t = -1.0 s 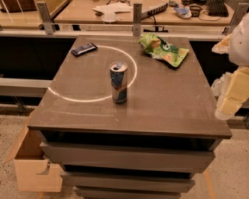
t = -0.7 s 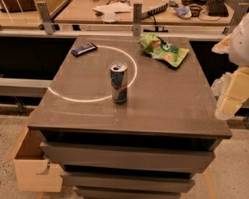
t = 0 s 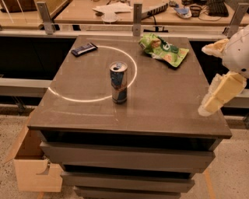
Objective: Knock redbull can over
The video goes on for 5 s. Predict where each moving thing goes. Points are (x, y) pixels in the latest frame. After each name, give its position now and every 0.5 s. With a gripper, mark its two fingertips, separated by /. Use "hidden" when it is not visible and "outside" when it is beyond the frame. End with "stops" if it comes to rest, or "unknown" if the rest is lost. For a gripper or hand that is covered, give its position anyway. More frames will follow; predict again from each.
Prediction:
blue and silver Red Bull can: (119, 82) (119, 82) (119, 82) (119, 82) (119, 82) (119, 82) (118, 81) (117, 65) (115, 50) (101, 44) (99, 44)
robot gripper: (202, 113)/(203, 49) (171, 104)/(179, 48) (160, 101)/(168, 47) (154, 100)/(163, 49) (140, 100)/(152, 53) (127, 100)/(135, 62) (114, 95)/(120, 77) (117, 82)/(119, 62) (120, 69)/(118, 47) (113, 62)/(104, 38) (113, 62)/(102, 38)

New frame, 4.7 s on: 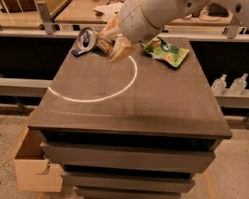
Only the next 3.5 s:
blue and silver Red Bull can: (96, 43) (101, 45) (119, 53) (134, 66) (127, 83) (126, 87) stops
robot gripper: (110, 61)/(99, 36) (115, 63)/(103, 39) (133, 67)/(119, 48) (147, 75)/(132, 62) (140, 87)/(124, 77) (139, 88)/(124, 78) (145, 89)/(117, 74) (151, 89)/(110, 69)

